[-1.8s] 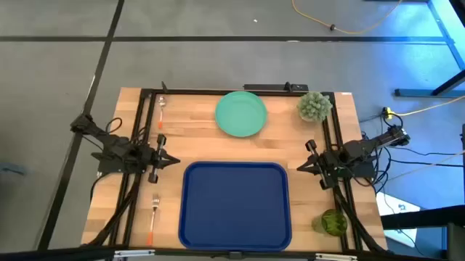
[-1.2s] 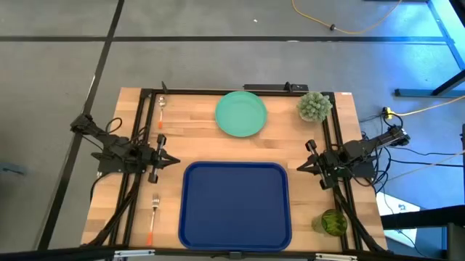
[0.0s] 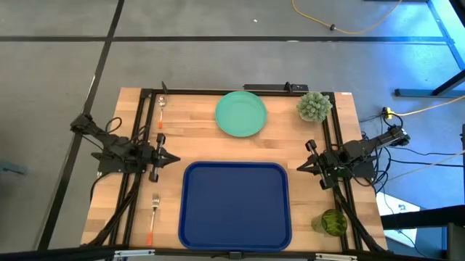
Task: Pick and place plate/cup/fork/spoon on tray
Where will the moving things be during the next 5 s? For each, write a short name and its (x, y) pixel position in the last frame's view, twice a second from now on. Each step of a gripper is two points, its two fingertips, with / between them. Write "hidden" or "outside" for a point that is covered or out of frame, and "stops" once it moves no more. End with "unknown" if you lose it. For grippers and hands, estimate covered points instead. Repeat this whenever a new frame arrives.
robot's left gripper: (180, 159)/(180, 159) (177, 144)/(177, 144) (176, 149)/(176, 149) (179, 153)/(179, 153) (177, 153)/(178, 155) (191, 163)/(191, 165) (196, 178)/(196, 180) (203, 180)/(203, 183) (205, 180)/(204, 183) (203, 184)/(203, 187) (203, 185)/(202, 187)
robot's right gripper: (297, 170)/(297, 169) (297, 169)/(296, 169) (301, 165)/(301, 164) (304, 163)/(304, 163) (300, 164)/(300, 163) (291, 170)/(291, 170) (283, 175)/(283, 175) (279, 176)/(279, 176) (269, 177)/(269, 177) (266, 175)/(266, 175) (264, 176)/(264, 176)

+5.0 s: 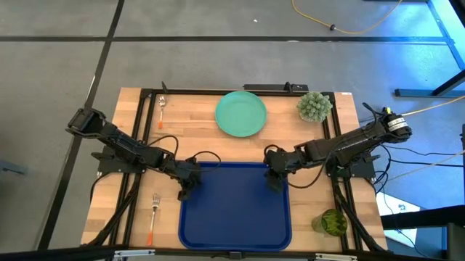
blue tray: (235, 205) (235, 205) (235, 205) (236, 205) (236, 205) (237, 201) (237, 196) (233, 191) (232, 189) (232, 189) (233, 185)
robot's left gripper: (203, 185)/(202, 187) (203, 183)/(203, 183) (204, 183)/(204, 183) (204, 183)/(204, 183) (205, 184)/(205, 184) (206, 179)/(206, 179) (207, 169)/(207, 169) (208, 163)/(208, 163) stops
robot's right gripper: (264, 176)/(264, 176) (261, 181)/(261, 181) (260, 191)/(260, 191) (259, 188)/(259, 188) (252, 184)/(252, 183) (251, 183)/(251, 183) (251, 183)/(251, 183) (251, 183)/(251, 183) (260, 175)/(260, 175) (266, 172)/(266, 172) (265, 166)/(266, 166)

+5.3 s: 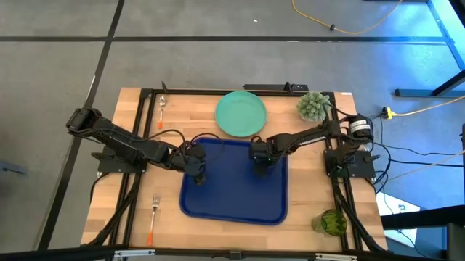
teal plate: (240, 114) (240, 113) (240, 112) (240, 109) (240, 111) (240, 111) (240, 111) (240, 111) (242, 109) (245, 107) (246, 106)
robot's left gripper: (208, 163)/(208, 163) (208, 163)/(208, 163) (208, 163)/(208, 163) (208, 163)/(208, 163) (207, 167)/(207, 167) (207, 166)/(207, 166) (208, 160)/(208, 160) (208, 155)/(209, 155) stops
robot's right gripper: (265, 160)/(266, 160) (265, 156)/(266, 156) (266, 151)/(266, 151) (261, 155)/(261, 155) (253, 147)/(253, 143) (256, 138)/(254, 132) (260, 133)/(258, 128) (260, 128)/(257, 124) (260, 131)/(258, 127) (257, 129)/(256, 129) (255, 125)/(255, 124)

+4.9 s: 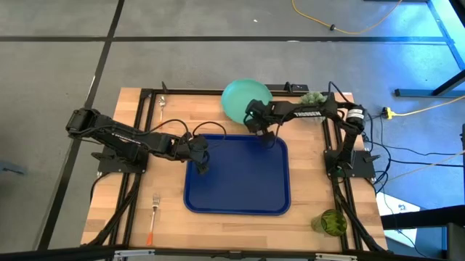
teal plate: (247, 102) (240, 123) (237, 149) (237, 168) stops
robot's left gripper: (209, 154)/(209, 154) (206, 150)/(206, 150) (197, 145)/(197, 145) (197, 147)/(197, 147) (197, 147)/(197, 147) (198, 147)/(198, 147) (198, 147)/(198, 147) (194, 159)/(194, 159) (170, 165)/(170, 165) (168, 170)/(168, 170) (168, 170)/(168, 170)
robot's right gripper: (256, 124)/(255, 124) (254, 139)/(254, 138) (250, 175)/(250, 175) (250, 192)/(249, 191) (250, 193)/(250, 192) (252, 196)/(251, 195) (252, 197)/(250, 195) (253, 189)/(252, 186) (242, 165)/(242, 162) (261, 169)/(261, 167) (299, 182)/(299, 180)

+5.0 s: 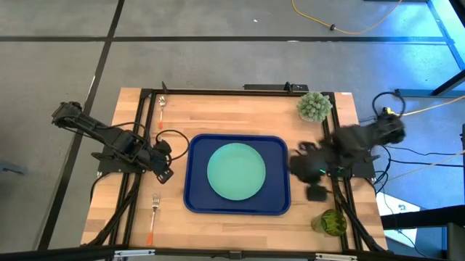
green translucent cup: (330, 223) (330, 223) (330, 223) (330, 223) (330, 223) (328, 220) (324, 214) (319, 209) (301, 183) (280, 152) (276, 145)
robot's left gripper: (168, 170)/(168, 170) (174, 171)/(174, 171) (183, 171)/(183, 171) stops
robot's right gripper: (299, 182)/(299, 180) (347, 209)/(346, 207) (343, 213)/(343, 211) (340, 212)/(339, 209) (333, 212)/(332, 208) (332, 212)/(331, 208) (329, 209)/(328, 208) (319, 201)/(319, 201) (297, 168)/(297, 167) (284, 145)/(284, 144) (280, 136)/(280, 136)

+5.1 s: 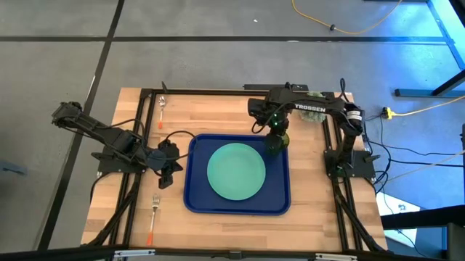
robot's left gripper: (183, 169)/(183, 169) (183, 169)/(183, 169) (183, 169)/(183, 169) (183, 169)/(183, 169) (183, 169)/(183, 169) (180, 173)/(180, 173) (166, 184)/(166, 185) (151, 196)/(154, 198) (153, 214)/(156, 215) stops
robot's right gripper: (280, 136)/(280, 136) (280, 138)/(280, 137) (278, 140)/(279, 138) (278, 140)/(278, 138) (268, 133)/(269, 130) (258, 127)/(258, 125) (253, 124)/(253, 121) stops

